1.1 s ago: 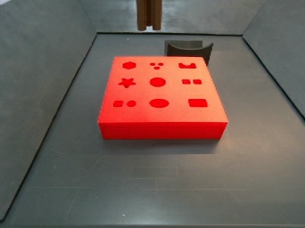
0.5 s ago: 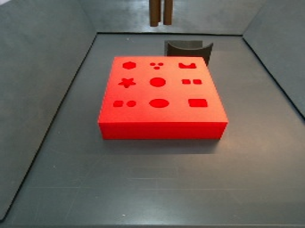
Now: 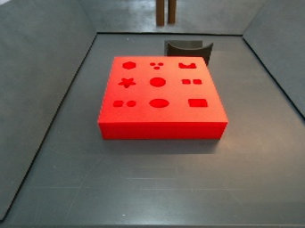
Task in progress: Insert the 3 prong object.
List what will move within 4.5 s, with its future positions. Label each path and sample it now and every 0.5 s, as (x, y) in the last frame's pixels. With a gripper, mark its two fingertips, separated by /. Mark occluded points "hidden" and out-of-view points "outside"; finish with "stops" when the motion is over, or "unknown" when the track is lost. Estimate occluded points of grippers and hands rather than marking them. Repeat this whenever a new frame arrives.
brown three-prong peg: (165, 3) (159, 10) (157, 5) (160, 8) (165, 13) (171, 18) (167, 27) (162, 36) (160, 42) (159, 43)
robot gripper: outside outside outside outside outside (170, 12)/(179, 10) (164, 22)/(173, 19) (159, 34)/(168, 29) (157, 40)/(166, 36) (156, 41)/(165, 37)

